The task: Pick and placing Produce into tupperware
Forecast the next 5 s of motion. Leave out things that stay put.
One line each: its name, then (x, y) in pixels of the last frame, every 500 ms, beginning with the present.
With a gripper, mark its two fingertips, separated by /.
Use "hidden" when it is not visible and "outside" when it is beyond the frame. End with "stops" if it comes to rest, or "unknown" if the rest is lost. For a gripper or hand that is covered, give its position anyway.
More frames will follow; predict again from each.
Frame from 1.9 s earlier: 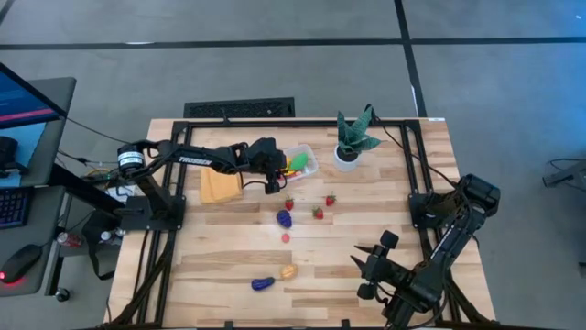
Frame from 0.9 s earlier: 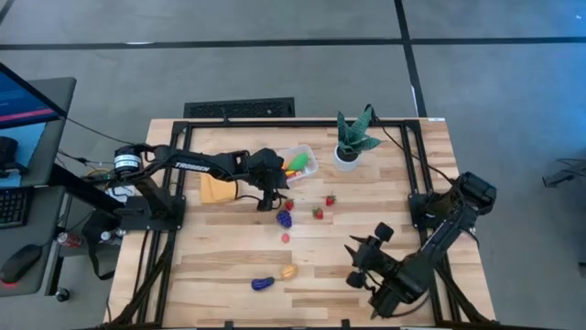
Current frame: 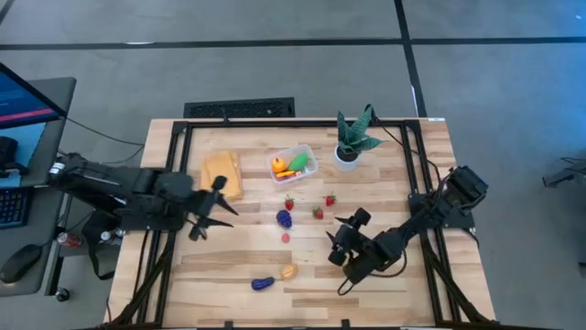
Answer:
red toy strawberry: (318, 213) (318, 213) (318, 213) (318, 213) (317, 213) (316, 213) (314, 212) (308, 212) (299, 192) (299, 169) (295, 161)
robot's left gripper: (239, 216)/(234, 225) (225, 213)/(221, 223) stops
robot's right gripper: (327, 230)/(335, 218) (318, 222)/(326, 210) (314, 218)/(321, 206) (313, 218)/(320, 205) (315, 216)/(319, 209) (315, 216)/(319, 209) (313, 215)/(316, 209) (306, 215)/(309, 208) (298, 194)/(302, 188) (296, 169)/(301, 164) (293, 165)/(298, 160)

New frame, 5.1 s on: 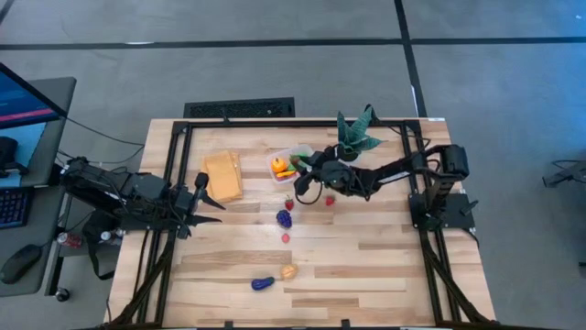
robot's left gripper: (226, 210)/(222, 220) (226, 209)/(222, 220) (226, 209)/(223, 219) (226, 210)/(222, 220) (226, 209)/(222, 219) (227, 207)/(223, 218) (246, 217)/(243, 226) (253, 257)/(249, 265) (258, 272)/(255, 280) (261, 284)/(258, 293) (269, 274)/(266, 285)
robot's right gripper: (293, 163)/(298, 158) (288, 160)/(293, 155) (283, 167)/(287, 161) (283, 162)/(288, 157) (280, 166)/(289, 156) (281, 178)/(289, 164) (308, 223)/(311, 206) (326, 248)/(329, 231) (332, 247)/(337, 231) stops

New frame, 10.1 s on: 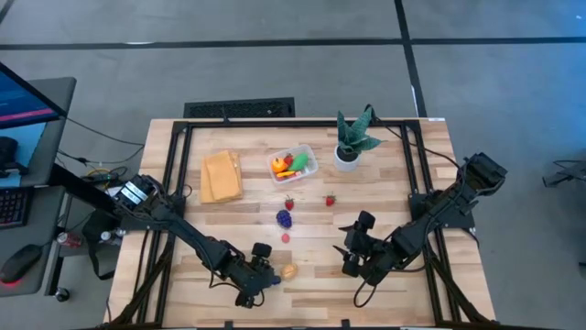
purple toy eggplant: (269, 280) (268, 272) (270, 253) (271, 242) hidden hidden hidden hidden (280, 161) (277, 162) (278, 165)
robot's left gripper: (272, 275)/(269, 285) (269, 267)/(266, 277) (273, 231)/(271, 240) (276, 200)/(274, 208) (278, 172)/(277, 181) (284, 164)/(284, 173) (284, 163)/(284, 172) (285, 164)/(284, 173) (281, 156)/(282, 165) (279, 159)/(280, 168) (280, 166)/(281, 175)

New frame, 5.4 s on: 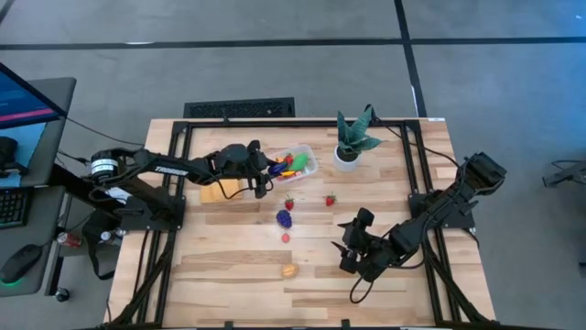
purple toy eggplant: (278, 168) (282, 168) (285, 168) (287, 169) (287, 172) stops
robot's left gripper: (280, 165)/(282, 173) (282, 165)/(284, 173) (289, 167)/(291, 175) (288, 166)/(291, 175) (293, 163)/(293, 175) (266, 201)/(255, 213) (224, 221)/(211, 234) (216, 231)/(201, 243) stops
robot's right gripper: (332, 241)/(338, 226) (331, 240)/(337, 224) (331, 240)/(337, 224) (331, 240)/(337, 224) (330, 235)/(337, 220) (333, 210)/(343, 200) (327, 196)/(338, 188) (325, 193)/(336, 186) (320, 199)/(331, 192) (323, 202)/(332, 196) (325, 203)/(331, 198)

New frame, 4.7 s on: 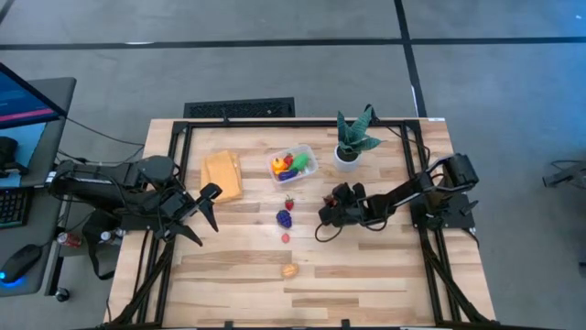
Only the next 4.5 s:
red toy strawberry: (330, 200) (328, 202) (327, 204) (319, 205) (309, 199) (300, 185) (293, 172) (294, 166) stops
robot's right gripper: (324, 203)/(331, 197) (325, 203)/(330, 198) (323, 204)/(328, 199) (314, 207)/(319, 202) (303, 204)/(307, 197) (291, 188)/(296, 181) (286, 170)/(291, 164) (291, 163)/(297, 158) (290, 164)/(297, 158) (283, 170)/(293, 159)

